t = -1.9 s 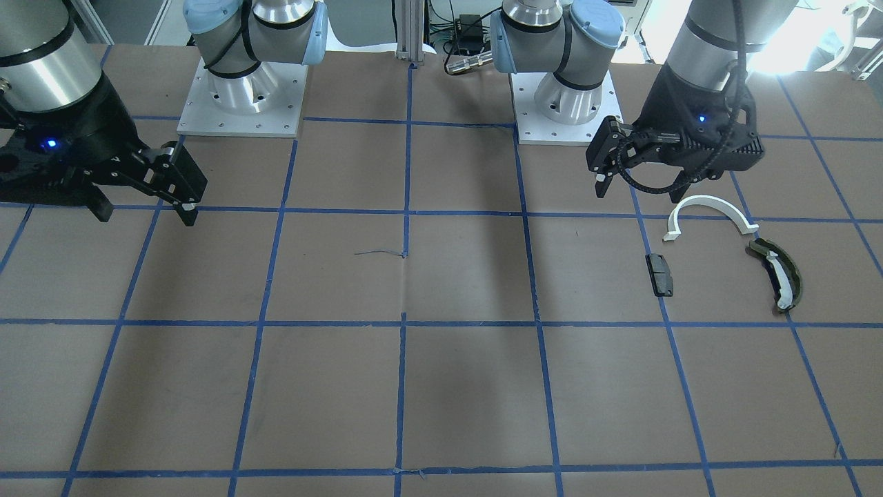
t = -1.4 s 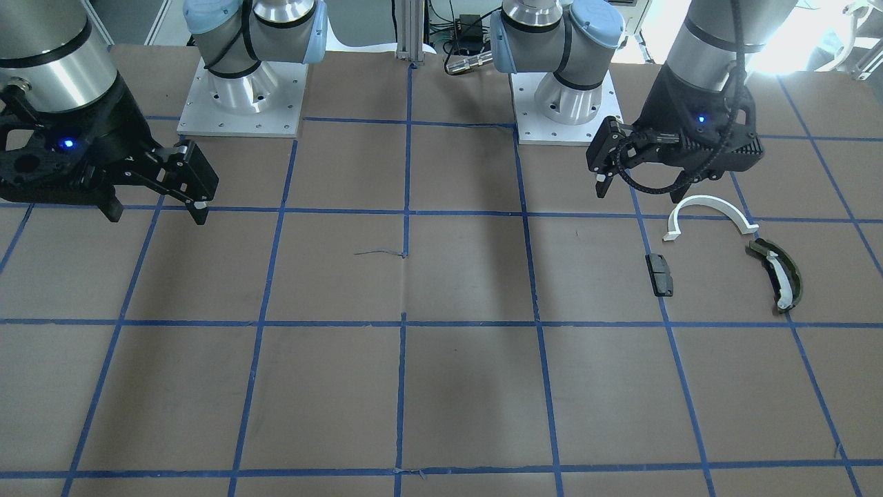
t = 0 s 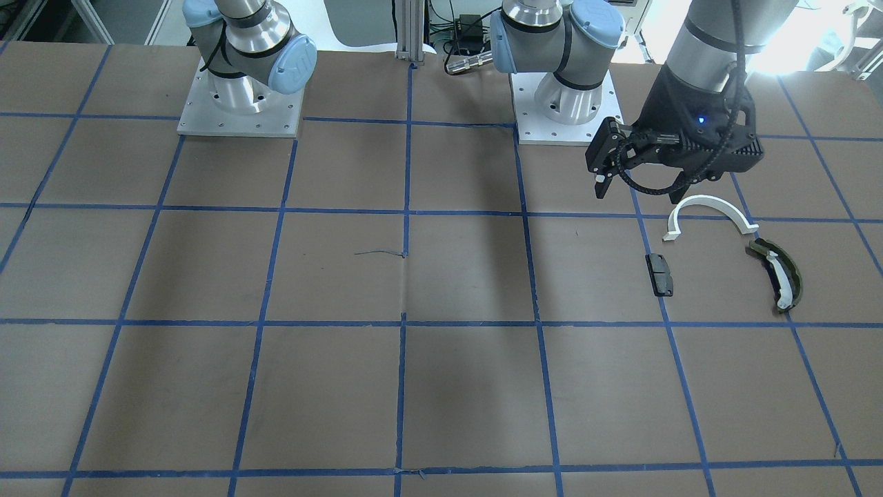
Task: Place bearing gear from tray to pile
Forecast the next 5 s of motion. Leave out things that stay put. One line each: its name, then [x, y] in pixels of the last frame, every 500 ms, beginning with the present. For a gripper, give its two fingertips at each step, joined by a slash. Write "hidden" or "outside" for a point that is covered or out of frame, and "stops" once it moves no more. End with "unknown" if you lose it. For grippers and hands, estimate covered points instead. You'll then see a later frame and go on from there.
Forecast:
robot's right gripper: outside outside outside outside outside outside outside outside [58, 297]/[47, 304] [260, 295]/[251, 298] [394, 288]/[387, 289]

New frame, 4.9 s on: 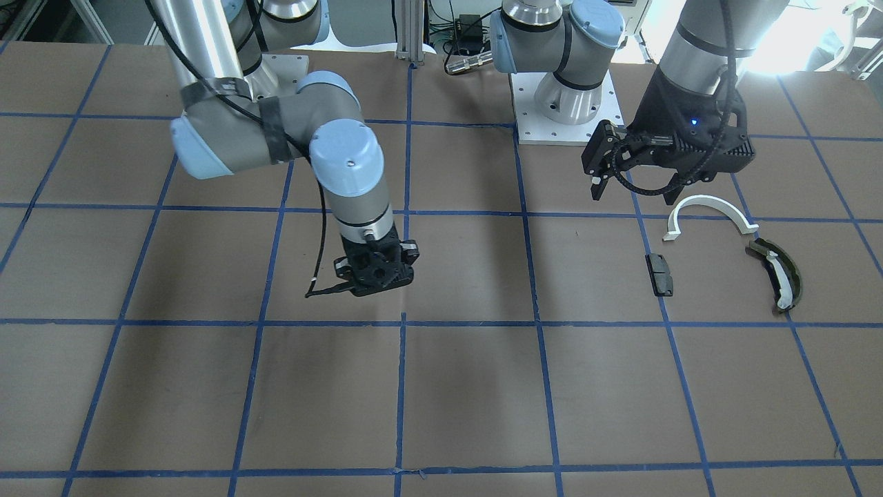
robot's left gripper: [663, 201]/[597, 197] [663, 202]/[597, 198] [652, 202]/[588, 197] [553, 253]/[493, 245] [468, 292]/[416, 280] [452, 304]/[403, 298] [438, 301]/[395, 296] [414, 295]/[407, 294] [461, 302]/[454, 302] [627, 294]/[619, 293] [729, 260]/[721, 259]
robot's right gripper: [384, 288]/[376, 289] [414, 295]/[405, 296] [350, 300]/[300, 312] [175, 289]/[111, 310] [16, 247]/outside outside outside outside outside outside [125, 255]/[108, 261]

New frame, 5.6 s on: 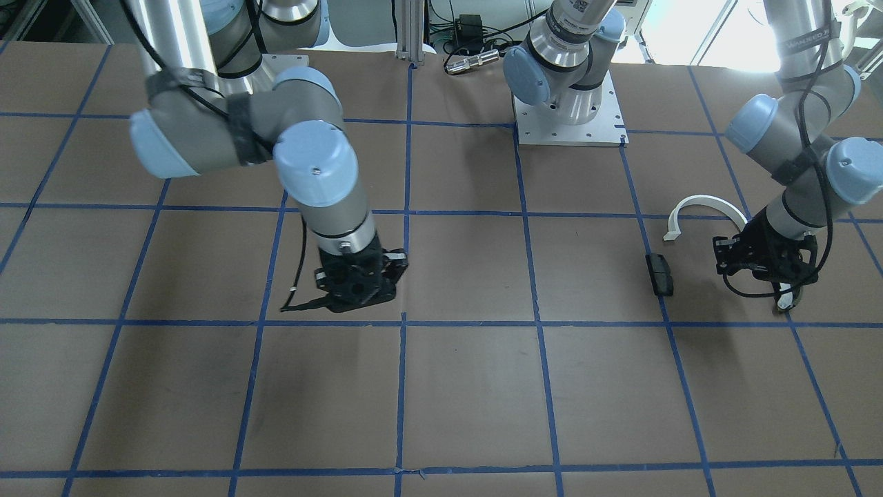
robot's left gripper: [727, 271]/[721, 270] [734, 280]/[716, 278] [736, 276]/[693, 268] [615, 284]/[568, 280] [517, 301]/[474, 301] [470, 298]/[429, 298] [459, 303]/[419, 302] [449, 304]/[434, 304] [484, 314]/[471, 313] [608, 311]/[594, 308] [704, 291]/[691, 288]
robot's right gripper: [373, 297]/[359, 300] [440, 297]/[428, 299] [448, 310]/[414, 314] [405, 302]/[342, 306] [287, 217]/[211, 217] [261, 190]/[183, 188] [259, 186]/[182, 184] [257, 186]/[180, 184] [256, 186]/[179, 184] [258, 185]/[181, 183] [248, 181]/[169, 178]

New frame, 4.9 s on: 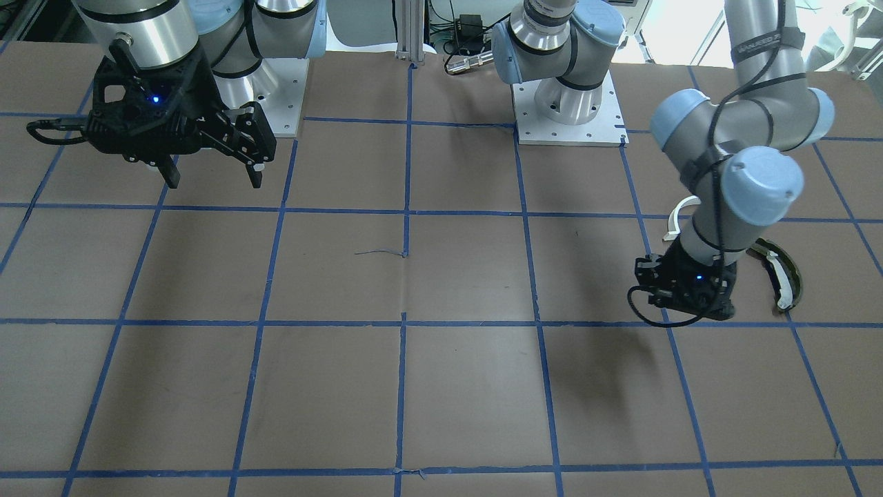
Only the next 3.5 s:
robot's left gripper: [698, 294]/[684, 290] [731, 296]/[719, 293] [719, 294]/[707, 291] [714, 286]/[702, 283] [727, 286]/[705, 281] [760, 284]/[707, 273] [689, 254]/[631, 250] [647, 209]/[578, 205]

